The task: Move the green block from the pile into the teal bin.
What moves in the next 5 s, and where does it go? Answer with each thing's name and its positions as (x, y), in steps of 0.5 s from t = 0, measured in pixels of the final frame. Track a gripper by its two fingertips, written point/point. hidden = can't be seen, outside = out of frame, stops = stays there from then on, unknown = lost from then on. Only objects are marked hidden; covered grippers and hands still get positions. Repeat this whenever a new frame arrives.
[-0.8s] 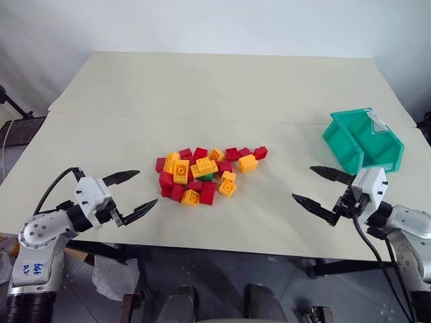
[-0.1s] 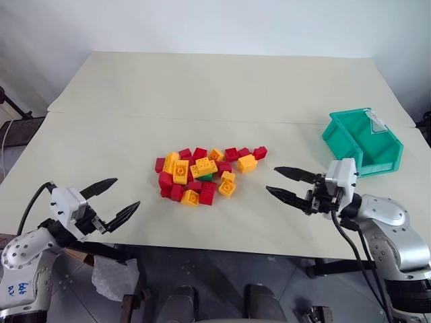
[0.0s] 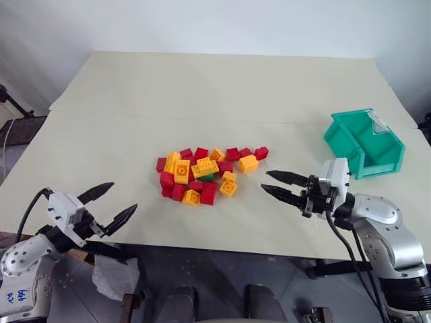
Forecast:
green block: (207, 173) (207, 173) (207, 173) (207, 173) (207, 173) (209, 172) (211, 172) (211, 172) (211, 172) (213, 170) (261, 175)
long yellow block: (205, 168) (205, 168) (206, 165) (207, 162) (206, 150) (206, 148) stops
small red block: (201, 154) (201, 154) (202, 153) (203, 153) (201, 143) (202, 139) (204, 139) (204, 139) hidden (203, 137) (205, 137)
left gripper: (114, 182)/(137, 205) (121, 192)/(136, 210) (162, 182)/(171, 193) (204, 171)/(206, 175) (202, 150)/(204, 157) (200, 151)/(204, 171) (208, 157)/(214, 180) (210, 158)/(217, 178) (210, 160)/(212, 177) (211, 159)/(210, 174) (259, 165)/(258, 180)
right gripper: (266, 172)/(261, 184) (290, 196)/(290, 198) (304, 188)/(294, 202) (318, 179)/(298, 206) (315, 175)/(293, 204) (310, 175)/(288, 204) (306, 176)/(285, 205) (303, 177)/(283, 206) (302, 176)/(282, 205) (301, 172)/(281, 202) (331, 188)/(306, 213)

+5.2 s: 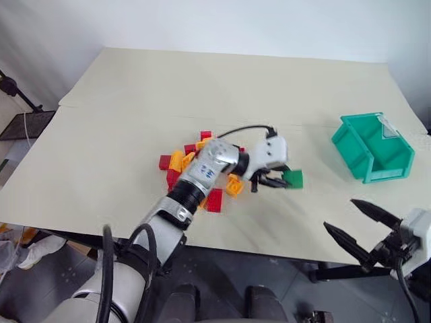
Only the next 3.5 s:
green block: (292, 179) (288, 192) (281, 190) (284, 190) (296, 181) (386, 130) (372, 135) (372, 143)
left gripper: (290, 170)/(289, 185) (292, 178)/(291, 207) (240, 152)/(242, 186) (176, 169)/(181, 203) (180, 171)/(189, 205) (198, 148)/(212, 178) (195, 143)/(212, 171) (166, 158)/(181, 186)
right gripper: (350, 200)/(323, 222) (351, 206)/(321, 228) (300, 174)/(284, 203) (286, 177)/(278, 201) (300, 174)/(293, 188) (393, 129)/(376, 135) (380, 132)/(361, 137) (374, 130)/(347, 147)

